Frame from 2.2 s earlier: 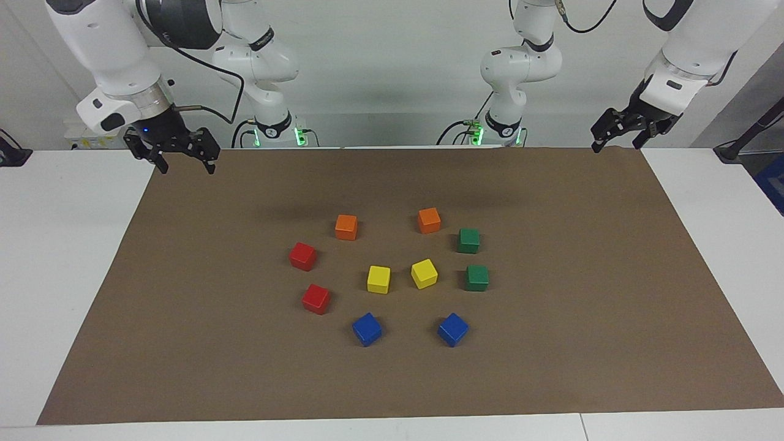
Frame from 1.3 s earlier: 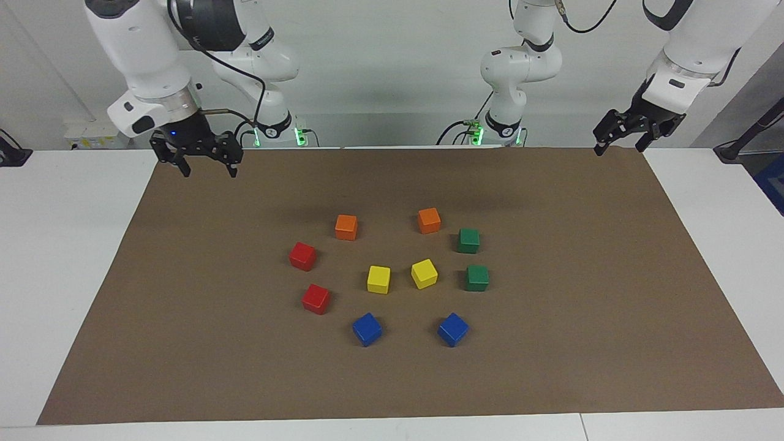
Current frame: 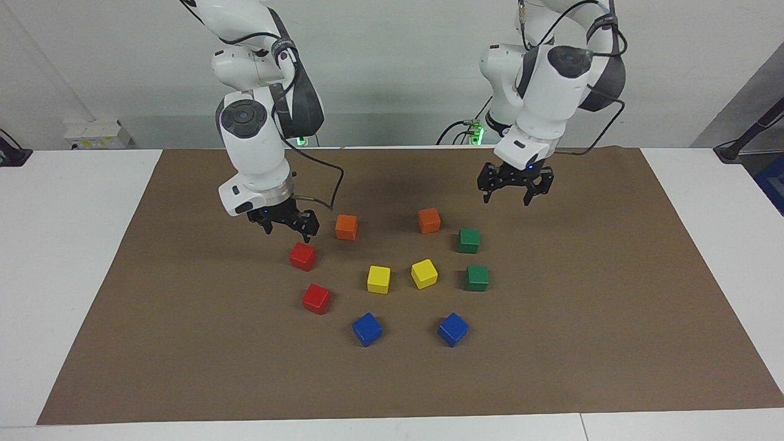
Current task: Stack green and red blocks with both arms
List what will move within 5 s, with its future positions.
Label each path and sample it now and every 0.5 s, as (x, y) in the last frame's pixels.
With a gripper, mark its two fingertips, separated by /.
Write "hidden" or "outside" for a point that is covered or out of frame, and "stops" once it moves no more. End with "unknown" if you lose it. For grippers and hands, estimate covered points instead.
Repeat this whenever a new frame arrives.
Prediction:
red block: (303, 256) (303, 256) (302, 257) (301, 257) (301, 257) (301, 257) (283, 254) (240, 256) (222, 261) stops
green block: (468, 240) (468, 240) (468, 240) (468, 241) (472, 241) (500, 233) (565, 209) (592, 212) (592, 223) (592, 230) (592, 232)
robot's left gripper: (472, 214)/(507, 220) (462, 226)/(495, 233) (459, 232)/(491, 239) (453, 237)/(484, 244) (459, 241)/(477, 245) (489, 234)/(508, 236) (566, 204)/(586, 205) (593, 211)/(612, 212) (582, 223)/(599, 224) (582, 233)/(599, 233) (581, 233)/(601, 234)
robot's right gripper: (270, 233)/(304, 243) (274, 240)/(306, 252) (278, 244)/(309, 255) (281, 246)/(311, 257) (284, 247)/(314, 257) (286, 248)/(314, 258) (285, 247)/(303, 251) (203, 254)/(224, 253) (212, 259)/(232, 257) stops

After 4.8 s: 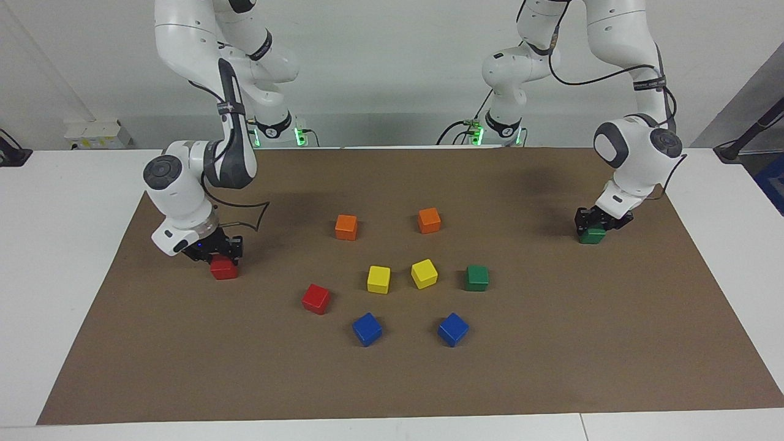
red block: (316, 299) (316, 299) (316, 299) (316, 299) (316, 299) (316, 299) (316, 299) (316, 299) (317, 300) (317, 300) (292, 290)
green block: (477, 278) (477, 278) (477, 278) (477, 278) (477, 278) (477, 278) (477, 278) (477, 278) (479, 278) (523, 254) (593, 219)
robot's left gripper: (582, 234)/(599, 234) (581, 231)/(612, 232) (592, 223)/(629, 227) (521, 240)/(559, 246) (485, 262)/(520, 270) (471, 269)/(505, 276) (464, 275)/(498, 281) (459, 275)/(492, 281) (467, 278)/(486, 281) (502, 261)/(522, 262) (582, 212)/(604, 214)
robot's right gripper: (214, 265)/(234, 264) (183, 248)/(221, 246) (221, 245)/(263, 243) (274, 272)/(312, 256) (286, 294)/(320, 273) (303, 297)/(328, 271) (298, 300)/(321, 276) (305, 308)/(327, 283) (311, 314)/(331, 289) (310, 316)/(330, 291) (309, 312)/(322, 296)

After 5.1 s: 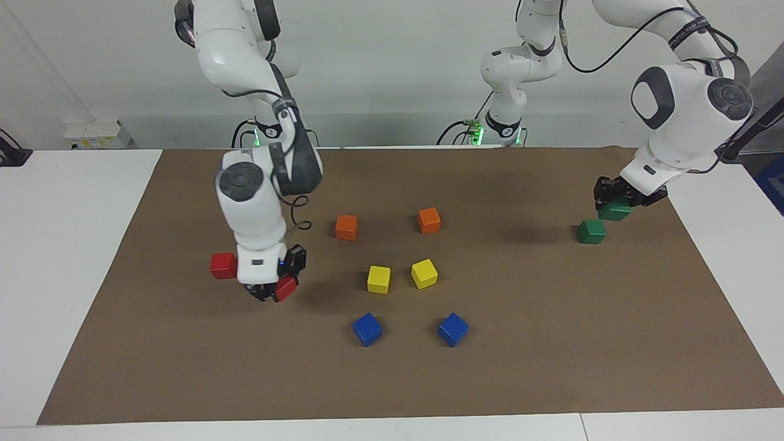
red block: (283, 287) (206, 265) (202, 259) (213, 258) (210, 252) (207, 251) (208, 253) (212, 256) stops
green block: (614, 209) (618, 211) (607, 214) (602, 217) stops
robot's left gripper: (598, 207)/(619, 209) (601, 211)/(620, 213) (593, 217)/(612, 218) (587, 219)/(606, 220) (586, 221)/(604, 221) (587, 222)/(605, 223) (586, 223)/(606, 224) (583, 221)/(615, 223) (604, 211)/(640, 214) (611, 189)/(650, 191) (606, 160)/(644, 159)
robot's right gripper: (294, 306)/(309, 290) (173, 265)/(196, 261) (204, 266)/(225, 269) (207, 266)/(228, 267) (202, 260)/(224, 260) (196, 260)/(218, 260) (202, 261)/(223, 259) (204, 263)/(225, 261) stops

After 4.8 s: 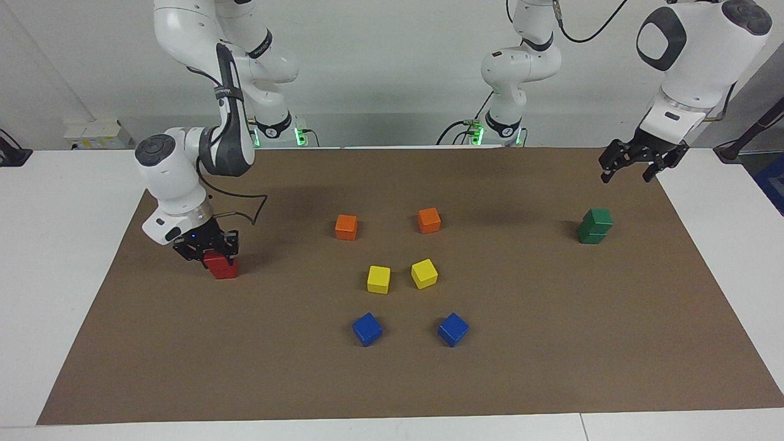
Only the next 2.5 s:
robot's left gripper: (607, 175)/(645, 173) (607, 145)/(645, 144) (605, 136)/(644, 135) (611, 141)/(650, 140) (610, 152)/(649, 151) (609, 154)/(649, 153)
robot's right gripper: (208, 267)/(229, 264) (203, 266)/(233, 262) (199, 265)/(236, 261) (186, 245)/(225, 242) (169, 181)/(212, 180) (167, 180)/(210, 179)

